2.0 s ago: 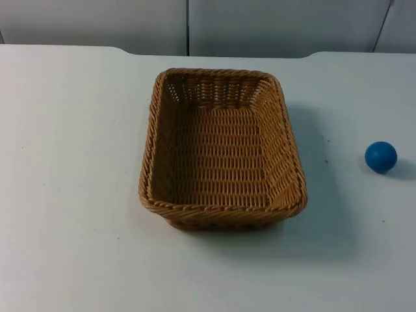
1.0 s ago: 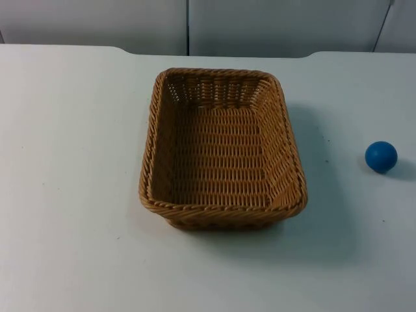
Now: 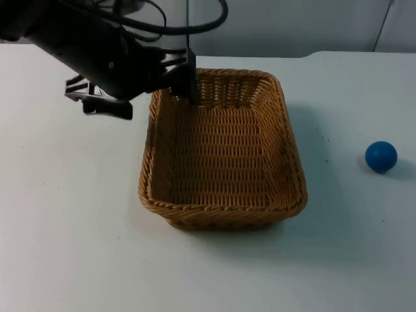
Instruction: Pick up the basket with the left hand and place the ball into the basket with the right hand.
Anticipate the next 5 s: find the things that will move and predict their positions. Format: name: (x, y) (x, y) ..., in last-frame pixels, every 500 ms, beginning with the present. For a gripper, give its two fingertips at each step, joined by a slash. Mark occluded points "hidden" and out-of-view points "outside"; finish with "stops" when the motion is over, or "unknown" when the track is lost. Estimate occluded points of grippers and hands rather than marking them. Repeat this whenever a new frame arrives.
brown wicker basket: (222, 148) (222, 148) (222, 148) (222, 148) (223, 148) (230, 149) (239, 139) (242, 101) (243, 75) (237, 91) (233, 85)
left gripper: (130, 118)/(196, 104) (131, 135)/(197, 123) (131, 153)/(197, 142) (143, 149)/(192, 146) (154, 147)/(187, 149) (163, 146)/(181, 149) (169, 134)/(186, 137) (164, 93)/(184, 98) (158, 62)/(181, 70) (152, 71)/(175, 82) (148, 66)/(172, 77)

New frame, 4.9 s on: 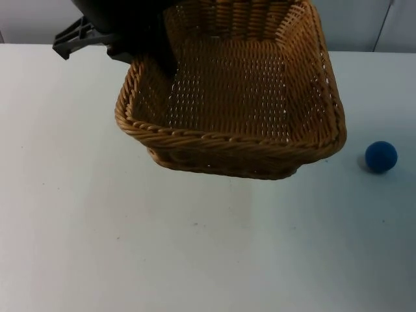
brown wicker basket: (233, 85) (232, 84) (226, 78) (219, 73) stops
blue ball: (381, 157) (381, 157) (381, 157) (381, 157) (381, 157) (382, 156) (390, 144) (403, 114) (408, 52) (407, 1) hidden
left gripper: (148, 66)/(172, 77) (148, 66)/(172, 77) (143, 61)/(166, 71) (137, 57)/(160, 67) stops
right gripper: outside outside outside (361, 112)/(415, 110) (349, 145)/(415, 143) (357, 156)/(408, 155) (372, 148)/(403, 149) (385, 119)/(412, 121) (390, 54)/(415, 56) (389, 0)/(415, 3) outside

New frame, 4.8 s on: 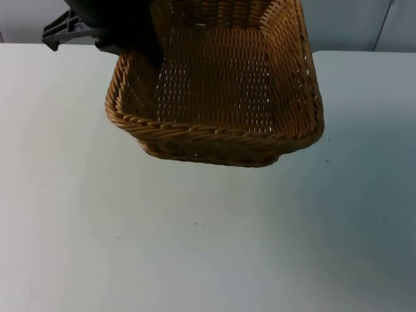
brown wicker basket: (216, 73) (216, 69) (216, 65) (217, 62) (217, 63) (215, 66) (214, 65) (214, 66) (214, 66) (214, 67) (213, 70)
blue ball: hidden hidden hidden (244, 58) (246, 63) (252, 94) (231, 111) (211, 110) (212, 112) stops
right gripper: outside outside outside (226, 65)/(259, 67) (222, 66)/(263, 62) (208, 70)/(279, 42) (201, 62)/(270, 36) outside outside outside outside

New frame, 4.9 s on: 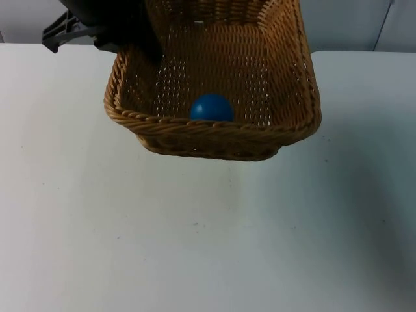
brown wicker basket: (213, 70) (212, 70) (211, 86) (211, 123) (210, 145) (208, 144) stops
blue ball: (212, 114) (209, 115) (216, 131) (236, 169) (247, 191) (244, 191) (240, 190) stops
left gripper: (135, 55)/(158, 63) (134, 55)/(158, 63) (137, 71)/(159, 80) (143, 114)/(163, 120) (135, 132)/(162, 135) (106, 113)/(155, 112) (77, 94)/(148, 90) (64, 50)/(137, 45) (52, 6)/(127, 0) outside outside

